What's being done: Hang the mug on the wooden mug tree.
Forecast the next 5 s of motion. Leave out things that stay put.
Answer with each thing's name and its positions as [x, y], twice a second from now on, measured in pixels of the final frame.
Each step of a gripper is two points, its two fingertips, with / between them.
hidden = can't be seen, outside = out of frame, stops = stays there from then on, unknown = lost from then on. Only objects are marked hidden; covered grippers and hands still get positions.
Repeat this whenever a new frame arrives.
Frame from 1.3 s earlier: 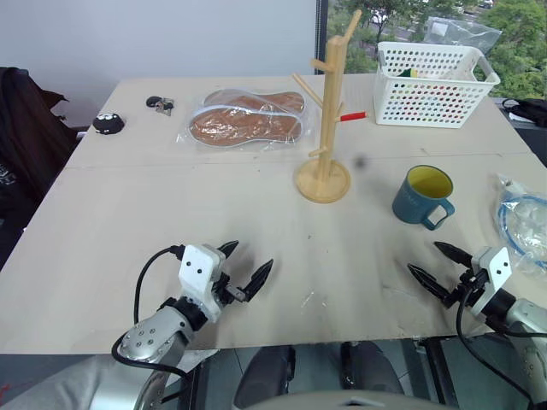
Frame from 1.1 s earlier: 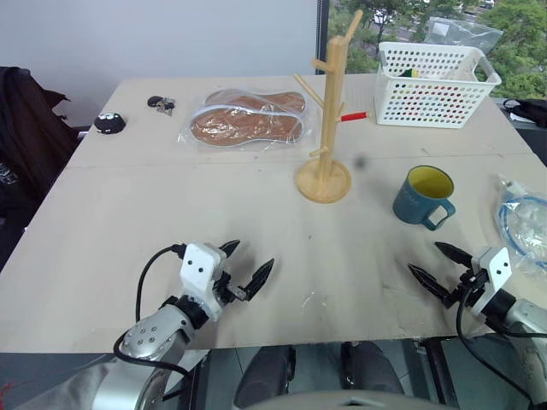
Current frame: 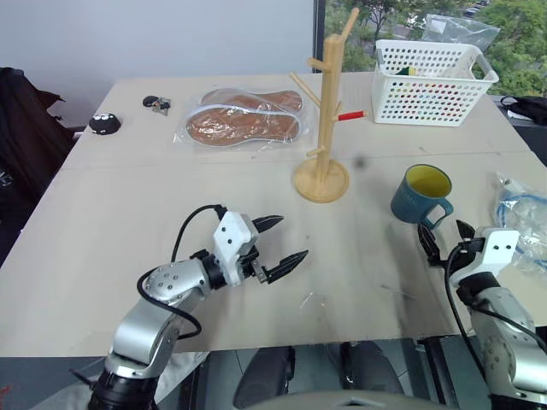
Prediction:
teal mug with yellow interior: [422, 196] [419, 192] [416, 198] [412, 202] [398, 206] [385, 210] [378, 211] [381, 208] [394, 169] [391, 134] [378, 136]
left gripper: [284, 217]/[309, 250] [305, 208]/[324, 247] [306, 209]/[326, 249] [303, 214]/[326, 251] [303, 215]/[326, 252] [303, 216]/[326, 253] [302, 215]/[324, 253] [300, 213]/[322, 251] [295, 190]/[323, 224] [286, 157]/[323, 185] [284, 142]/[325, 169]
right gripper: [419, 223]/[456, 220] [425, 211]/[464, 215] [429, 204]/[453, 205] [428, 192]/[439, 187] [416, 205]/[435, 197] [404, 217]/[431, 207] [393, 215]/[420, 199] [392, 208]/[407, 197] [407, 159]/[412, 152] [400, 105]/[402, 99] [384, 108]/[387, 102]

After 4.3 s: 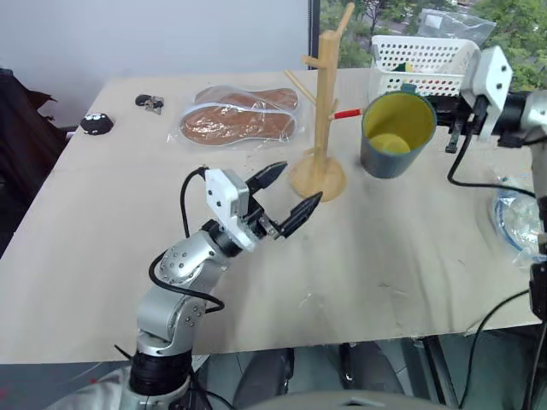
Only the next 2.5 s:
teal mug with yellow interior: [397, 133] [383, 135] [370, 137] [360, 137] [348, 143] [345, 146]
left gripper: [287, 162]/[322, 191] [285, 148]/[325, 175] [283, 134]/[327, 159] [276, 152]/[317, 176] [272, 181]/[309, 204] [267, 211]/[300, 233]
right gripper: [406, 104]/[409, 97] [390, 107]/[393, 101] [375, 110]/[377, 104] [378, 123]/[386, 108] [391, 150]/[406, 120] [391, 190]/[411, 161]

